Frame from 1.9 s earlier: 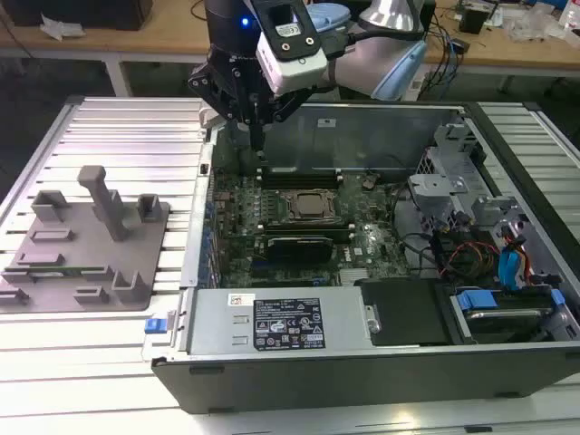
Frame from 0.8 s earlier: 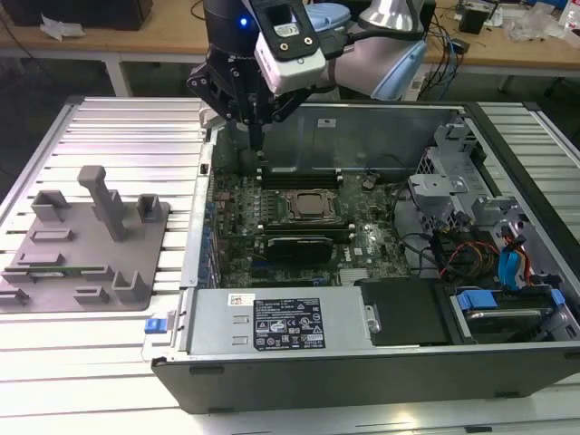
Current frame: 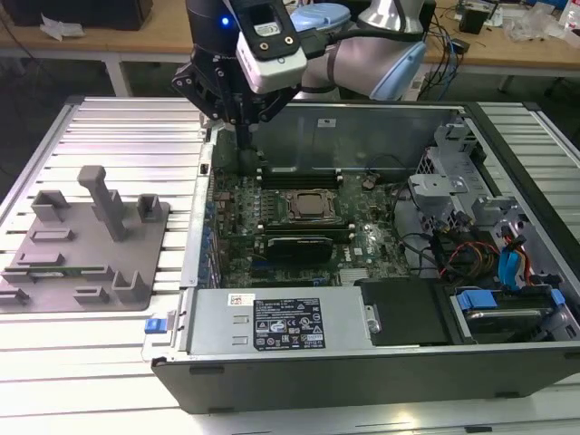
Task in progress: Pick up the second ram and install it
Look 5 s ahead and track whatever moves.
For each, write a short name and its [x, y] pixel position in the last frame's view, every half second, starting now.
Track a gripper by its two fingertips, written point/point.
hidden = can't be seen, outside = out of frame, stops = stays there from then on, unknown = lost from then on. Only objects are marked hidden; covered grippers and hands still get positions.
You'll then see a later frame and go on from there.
gripper: [240, 160]/[240, 160] [228, 161]/[228, 161] [217, 161]/[217, 161] [207, 161]/[207, 161] [195, 161]/[195, 161] [178, 161]/[178, 161] [166, 161]/[166, 161] [158, 161]/[158, 161] [140, 162]/[140, 162] [126, 162]/[126, 162] [112, 163]/[112, 163]

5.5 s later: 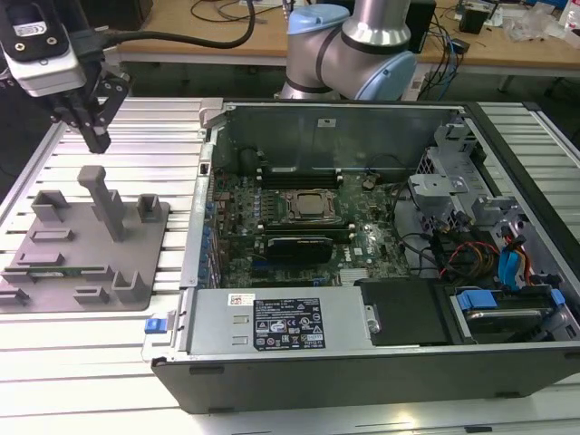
gripper: [100, 165]/[100, 165] [90, 166]/[90, 166] [77, 170]/[77, 170] [64, 176]/[64, 176] [52, 183]/[52, 183] [43, 191]/[43, 191] [38, 199]/[38, 199] [32, 213]/[32, 213] [31, 221]/[31, 221] stops

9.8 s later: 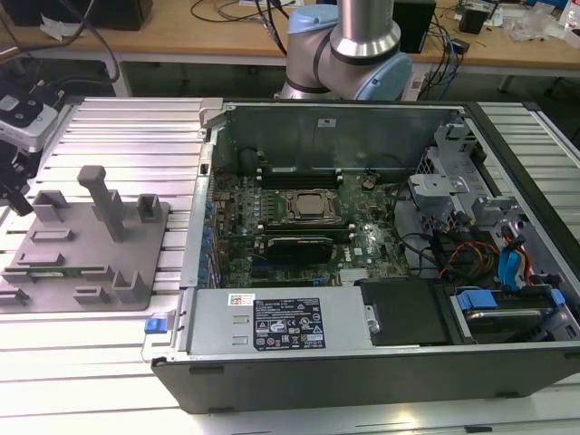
gripper: [23, 226]/[23, 226] [23, 227]/[23, 227] [22, 229]/[22, 229] [21, 230]/[21, 230] [21, 231]/[21, 231] [25, 236]/[25, 236] [28, 243]/[28, 243] [29, 247]/[29, 247] [31, 249]/[31, 249] [33, 253]/[33, 253] [36, 257]/[36, 257]

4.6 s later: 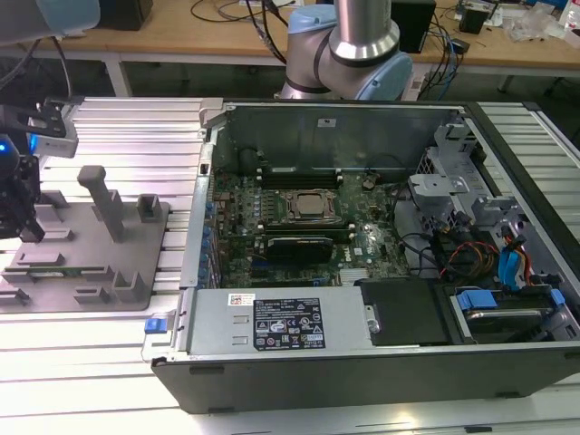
gripper: [34, 254]/[34, 254] [36, 259]/[36, 259] [37, 266]/[37, 266] [38, 270]/[38, 270] [40, 275]/[40, 275] [41, 275]/[40, 277] [44, 272]/[40, 284] [44, 276]/[40, 287] [45, 279]/[41, 290] [45, 279]/[41, 290] [43, 284]/[43, 285]

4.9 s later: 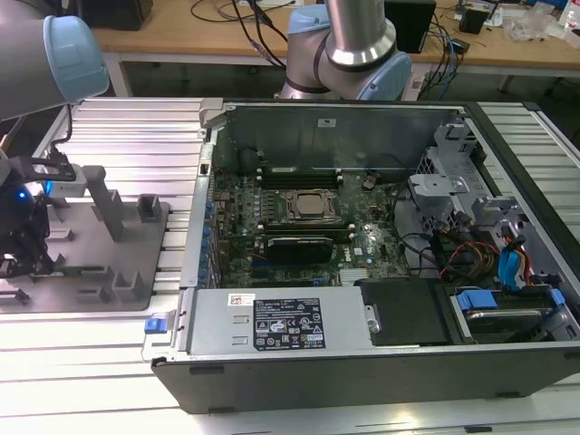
green RAM stick: [55, 272] [55, 271] [55, 271] [55, 271] [55, 271] [55, 270] [53, 268] [49, 264] [43, 257] [38, 248] [32, 240]
gripper: [44, 282]/[42, 287] [43, 284]/[43, 284] [43, 284]/[43, 284] [43, 284]/[43, 284] [43, 284]/[43, 284] [43, 284]/[43, 284] [42, 283]/[42, 283] [37, 276]/[37, 276] [29, 267]/[29, 267] [23, 260]/[23, 260] [16, 252]/[16, 252]

